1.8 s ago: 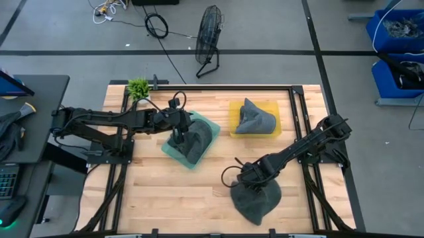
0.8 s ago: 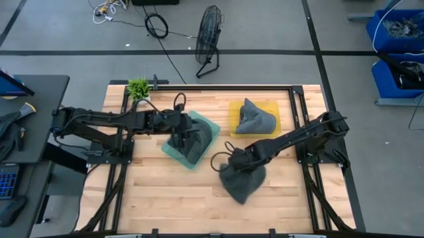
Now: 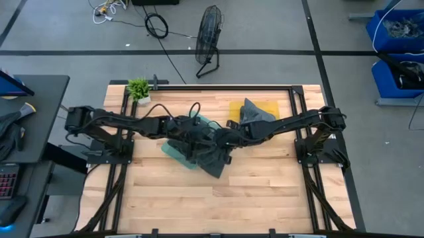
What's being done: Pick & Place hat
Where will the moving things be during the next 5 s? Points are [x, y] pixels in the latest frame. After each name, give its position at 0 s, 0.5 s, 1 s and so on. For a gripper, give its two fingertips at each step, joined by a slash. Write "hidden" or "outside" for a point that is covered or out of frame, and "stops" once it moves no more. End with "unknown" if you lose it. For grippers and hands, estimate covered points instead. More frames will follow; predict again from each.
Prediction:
dark gray beanie hat: [211, 153] [210, 152] [209, 146] [195, 141] [194, 140] [197, 141] [200, 142] stops
dark gray beanie hat: [191, 140] [191, 140] [191, 140] [191, 140] [194, 140] [198, 140] [201, 140] stops
teal plastic tray: [191, 140] [191, 140] [191, 140] [191, 140] [194, 140] [198, 141] [201, 141] stops
robot's left gripper: [210, 140]/[209, 146] [209, 139]/[209, 145] [205, 138]/[205, 138] [189, 127]/[189, 127] [185, 125]/[185, 125] [193, 132]/[193, 132] [198, 133]/[199, 134] [197, 136]/[197, 137] [195, 137]/[196, 138] [190, 131]/[192, 137] [170, 113]/[173, 120]
robot's right gripper: [218, 144]/[218, 144] [213, 143]/[213, 143] [217, 140]/[217, 139] [231, 130]/[233, 124] [216, 137]/[216, 135] [204, 145]/[204, 145] [207, 144]/[207, 144] [211, 145]/[211, 145] [215, 145]/[215, 145] [226, 128]/[226, 128] [243, 123]/[243, 123]

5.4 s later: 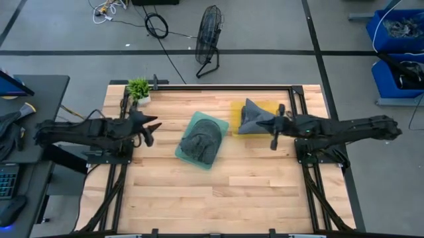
robot's left gripper: [158, 117]/[162, 123] [159, 118]/[162, 124] [163, 125]/[164, 132] stops
robot's right gripper: [255, 123]/[255, 123] [265, 126]/[265, 126] [265, 130]/[265, 129] stops

